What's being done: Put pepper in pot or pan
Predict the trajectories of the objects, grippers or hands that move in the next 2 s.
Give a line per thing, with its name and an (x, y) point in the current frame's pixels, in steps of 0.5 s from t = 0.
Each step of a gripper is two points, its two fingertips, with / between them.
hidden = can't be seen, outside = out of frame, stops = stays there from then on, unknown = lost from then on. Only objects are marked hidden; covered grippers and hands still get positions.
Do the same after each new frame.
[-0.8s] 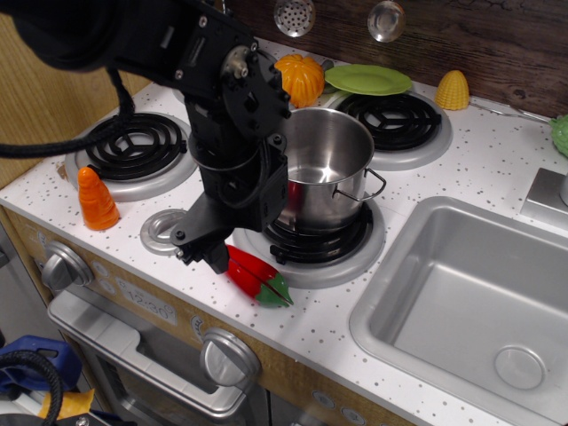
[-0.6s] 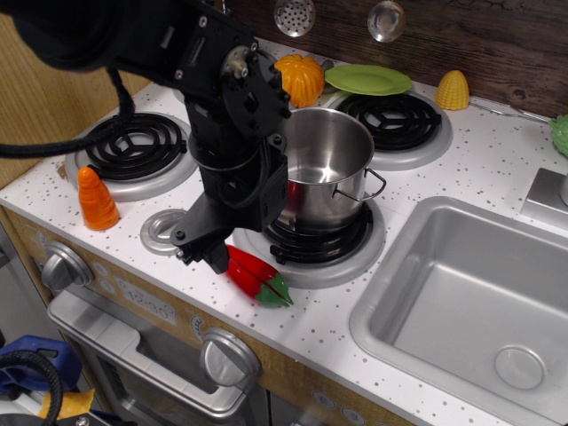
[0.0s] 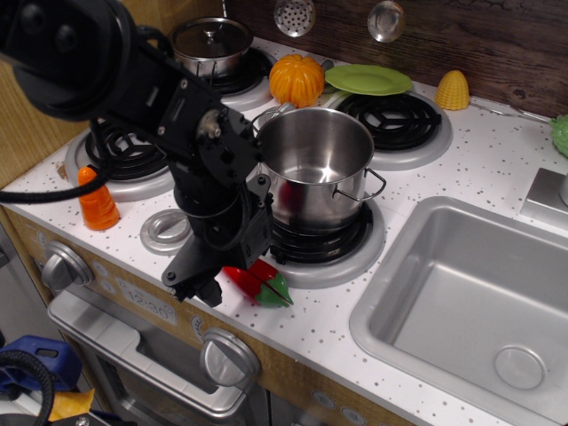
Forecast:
red pepper with green stem: (257, 276) (256, 278) (252, 288) (251, 186) (289, 130)
black robot gripper: (214, 304)/(258, 257) (225, 306)/(264, 266) (229, 310)/(260, 277) (225, 203)/(263, 174) (264, 146)/(300, 120)

